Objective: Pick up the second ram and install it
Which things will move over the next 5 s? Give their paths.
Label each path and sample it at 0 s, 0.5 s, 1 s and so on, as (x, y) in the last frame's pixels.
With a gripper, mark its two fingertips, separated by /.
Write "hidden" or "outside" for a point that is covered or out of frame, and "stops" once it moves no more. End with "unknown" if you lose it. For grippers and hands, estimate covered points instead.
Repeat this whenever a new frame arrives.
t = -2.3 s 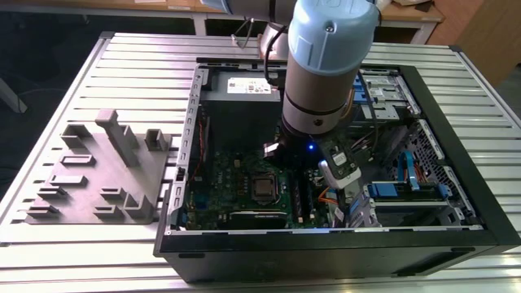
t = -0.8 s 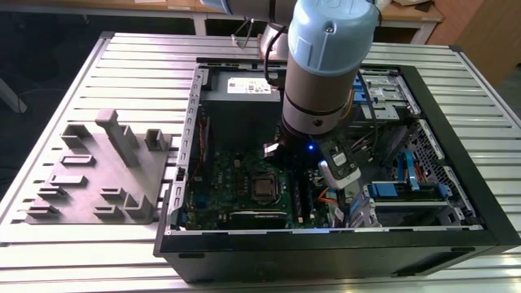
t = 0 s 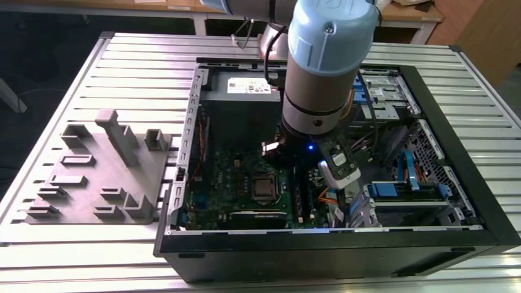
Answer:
gripper: (305, 178)/(295, 179) (305, 176)/(295, 176) (306, 173)/(296, 173) (306, 173)/(296, 173) (306, 172)/(297, 173) (301, 172)/(301, 172) (301, 172)/(301, 172) (301, 171)/(301, 171) (301, 170)/(301, 170) stops

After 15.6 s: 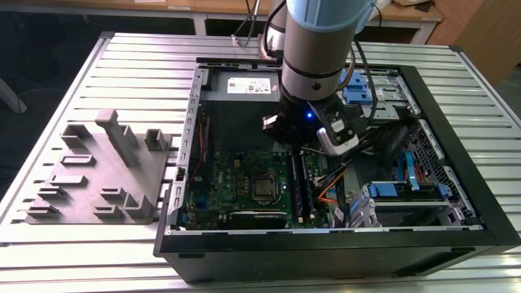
gripper: (298, 155)/(298, 155) (298, 155)/(298, 155) (299, 159)/(299, 159) (300, 164)/(300, 164) (300, 168)/(300, 168) (301, 170)/(301, 170) (301, 172)/(301, 172) (302, 175)/(302, 175) (302, 180)/(302, 180) (303, 185)/(303, 185) (303, 187)/(303, 187)

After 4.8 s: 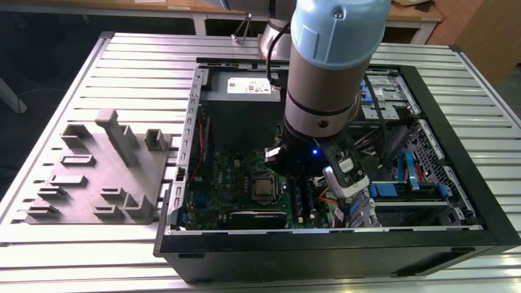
gripper: (303, 186)/(303, 186) (303, 189)/(303, 189) (303, 191)/(303, 191) (303, 194)/(303, 194) stops

